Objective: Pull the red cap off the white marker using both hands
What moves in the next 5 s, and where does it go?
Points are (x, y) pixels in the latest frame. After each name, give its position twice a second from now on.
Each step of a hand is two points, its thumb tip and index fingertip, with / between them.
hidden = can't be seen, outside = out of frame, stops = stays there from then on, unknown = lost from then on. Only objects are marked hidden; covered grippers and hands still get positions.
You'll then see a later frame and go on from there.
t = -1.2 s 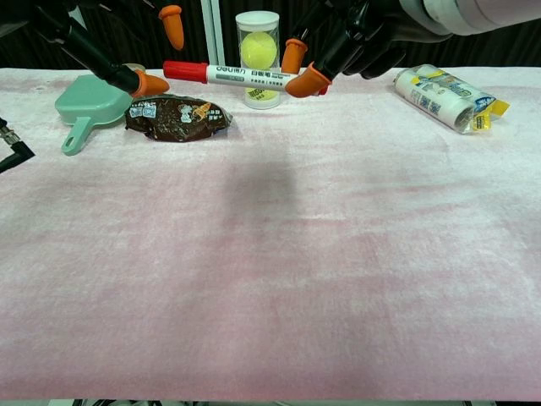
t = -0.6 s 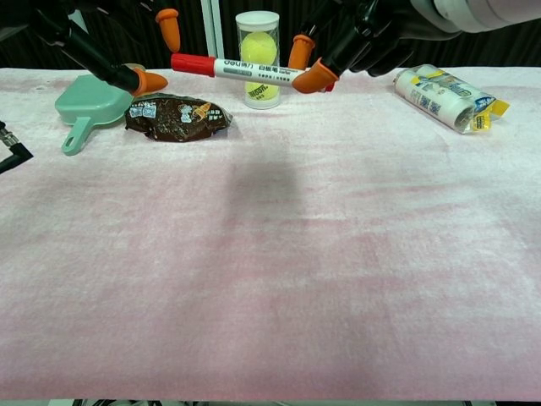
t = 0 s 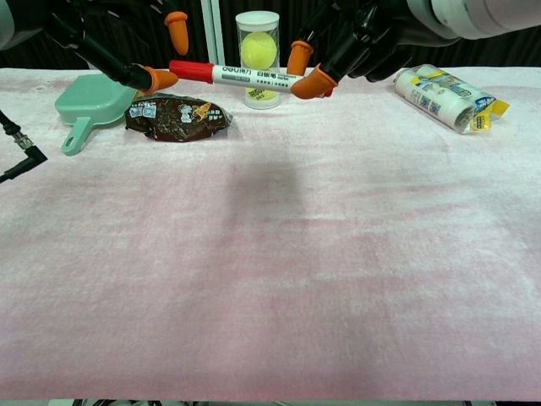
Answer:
red marker cap: (191, 71) (188, 73) (188, 74) (181, 72) (172, 69) (125, 85) (111, 148) (118, 189) stops
white marker: (265, 80) (262, 82) (262, 81) (274, 82) (290, 82) (349, 98) (372, 137) (364, 169) (369, 187) (375, 207) (376, 212)
left robot hand: (177, 79)/(183, 54) (185, 82)/(187, 63) (187, 84)/(188, 68) (179, 81)/(181, 65) (169, 77)/(172, 61) (121, 93)/(124, 78) (105, 160)/(117, 125) (102, 178)/(125, 100) (71, 119)/(96, 23) (25, 103)/(42, 8) outside
right robot hand: (292, 90)/(293, 77) (289, 92)/(291, 79) (288, 90)/(290, 77) (303, 90)/(305, 77) (323, 90)/(323, 78) (377, 106)/(376, 94) (398, 144)/(398, 133) (388, 177)/(388, 165) (391, 193)/(391, 180) (406, 193)/(400, 145) outside

